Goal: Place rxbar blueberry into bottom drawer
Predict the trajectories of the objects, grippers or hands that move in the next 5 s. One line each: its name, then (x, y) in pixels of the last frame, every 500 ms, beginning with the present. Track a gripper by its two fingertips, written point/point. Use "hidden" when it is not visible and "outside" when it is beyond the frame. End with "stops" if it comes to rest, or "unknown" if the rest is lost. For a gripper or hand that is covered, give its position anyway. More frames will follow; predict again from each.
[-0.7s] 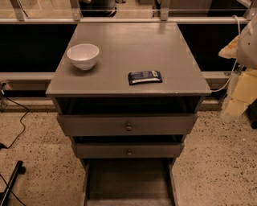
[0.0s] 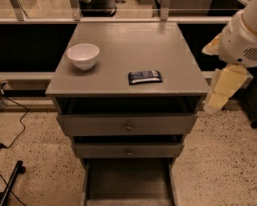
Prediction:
dark blue rxbar blueberry snack bar: (145, 78) (145, 78) (145, 78) (145, 78) (145, 78) (145, 81) (146, 82) (146, 83) (147, 85) (142, 93) (148, 122)
robot gripper with yellow fingers: (208, 111)/(203, 51) (185, 104)/(180, 53) (162, 97)/(157, 54) (148, 93)/(142, 57) (147, 92)/(143, 64) (146, 89)/(145, 72) (146, 88)/(146, 74) (147, 88)/(146, 75) (149, 91)/(148, 77) (143, 100)/(142, 83) (147, 132)/(148, 112)

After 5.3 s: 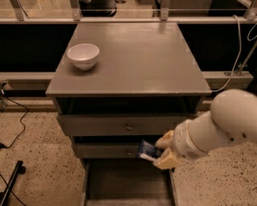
dark blue rxbar blueberry snack bar: (156, 155) (158, 174) (158, 175) (147, 174) (137, 177) (138, 180) (139, 182) (139, 181) (140, 177) (141, 179) (143, 181)
robot gripper with yellow fingers: (154, 164)/(156, 145) (157, 182)/(158, 164) (157, 182)/(158, 165) (145, 182)/(146, 165) (137, 183)/(137, 168) (137, 187)/(137, 173) (137, 189)/(137, 175) (137, 188)/(138, 174) (137, 183)/(138, 170) (139, 185)/(139, 172) (141, 187)/(141, 174)

